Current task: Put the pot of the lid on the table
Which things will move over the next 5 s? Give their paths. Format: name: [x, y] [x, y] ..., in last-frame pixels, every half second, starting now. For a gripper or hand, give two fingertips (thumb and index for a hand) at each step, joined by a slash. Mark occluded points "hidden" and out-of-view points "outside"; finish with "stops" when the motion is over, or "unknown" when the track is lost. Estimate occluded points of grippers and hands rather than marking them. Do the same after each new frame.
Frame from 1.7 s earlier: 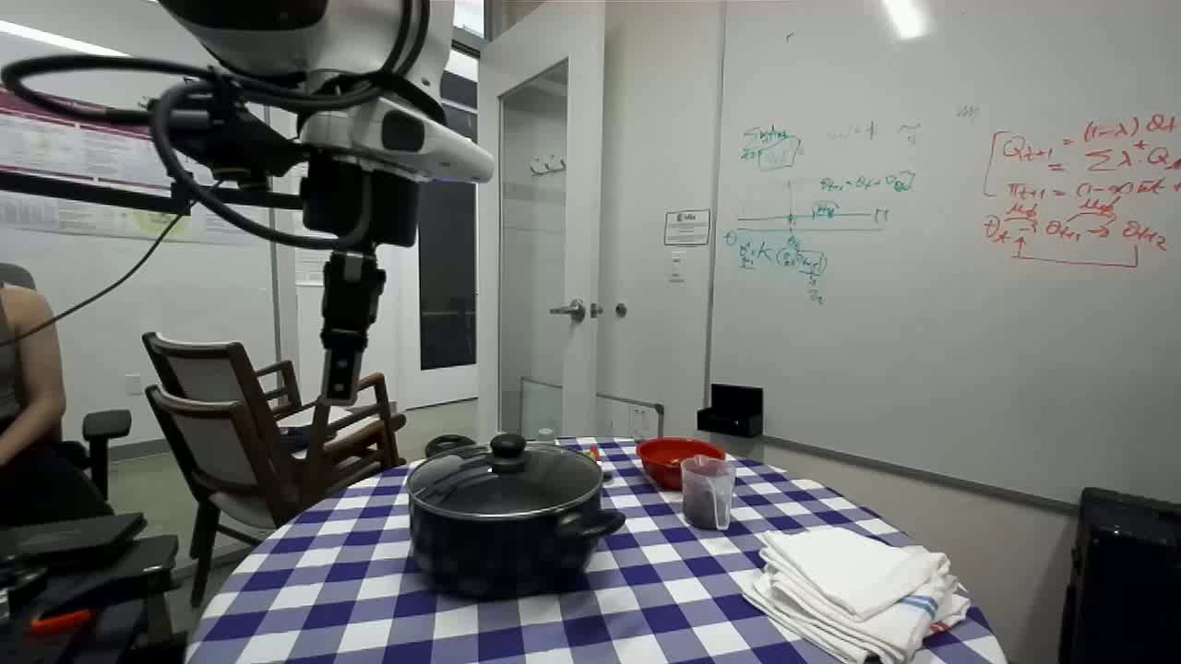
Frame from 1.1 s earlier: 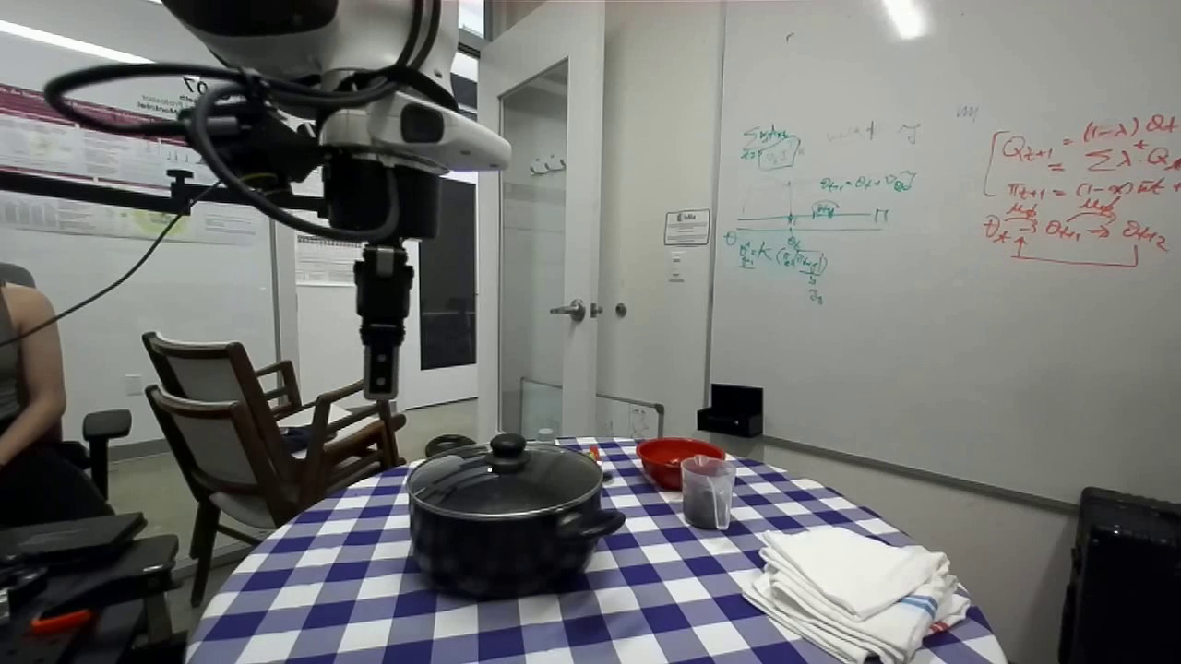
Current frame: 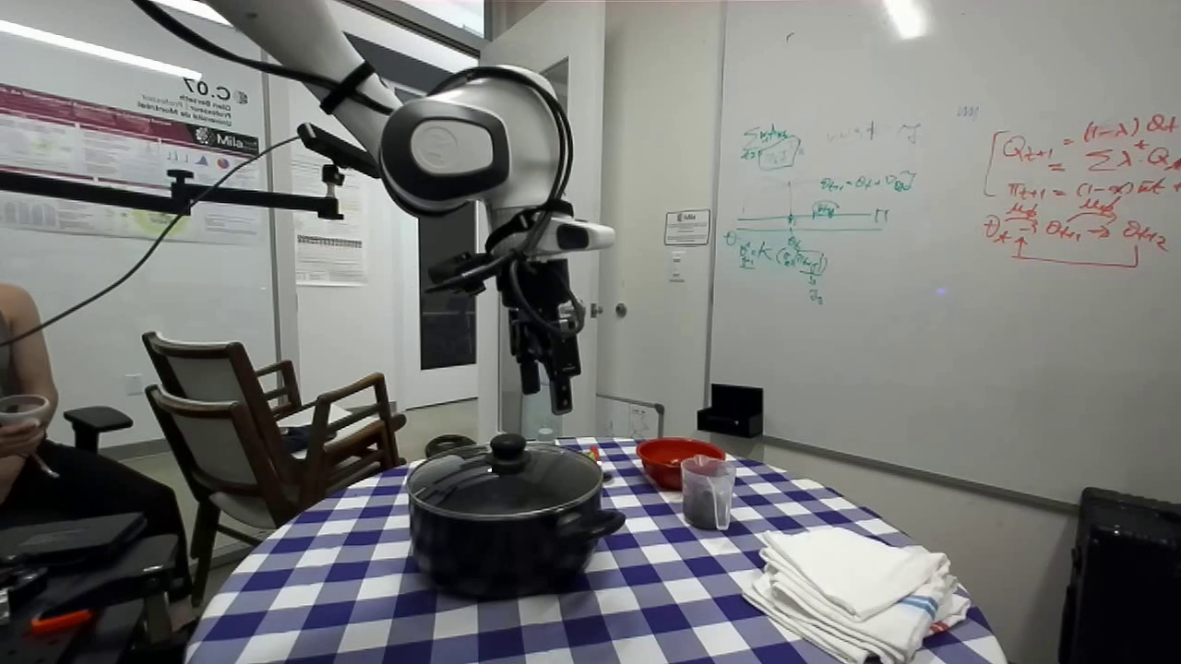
glass pot lid with black knob: [506, 478] [506, 478] [506, 478] [506, 478] [506, 478] [506, 478] [505, 478] [504, 478] [509, 468] [527, 434] [551, 467]
human hand: [11, 417]/[39, 422] [2, 410]/[18, 417] [1, 415]/[14, 422] [0, 421]/[12, 429] [1, 421]/[17, 428] [2, 424]/[20, 430] [2, 422]/[21, 429] [2, 413]/[21, 419] [2, 406]/[22, 411] outside outside
gripper: [562, 415]/[533, 396] [544, 433]/[511, 412] [519, 437]/[486, 417] [508, 449]/[471, 432] [518, 443]/[477, 429] [519, 445]/[477, 432] [514, 454]/[479, 444] [512, 456]/[489, 449] [514, 453]/[491, 446] [535, 411]/[509, 404] [563, 406]/[537, 398]

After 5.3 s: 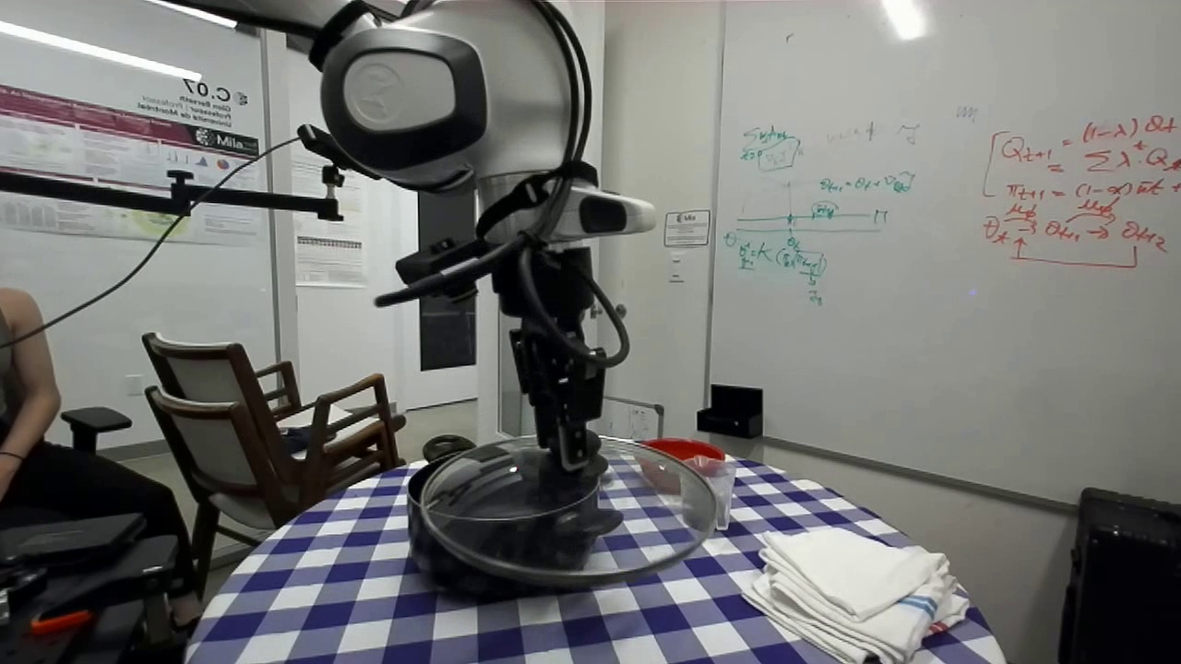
glass pot lid with black knob: [568, 511] [508, 610] [418, 624] [365, 652] [383, 662] [389, 662] [407, 662] [424, 662] [437, 662] stops
gripper: [575, 469]/[552, 451] [512, 586]/[511, 540] [414, 607]/[429, 566] [362, 644]/[389, 602] [366, 662]/[396, 622] outside/[394, 644] outside/[416, 651] outside/[423, 650] outside/[423, 650] outside/[425, 647] outside/[434, 628]

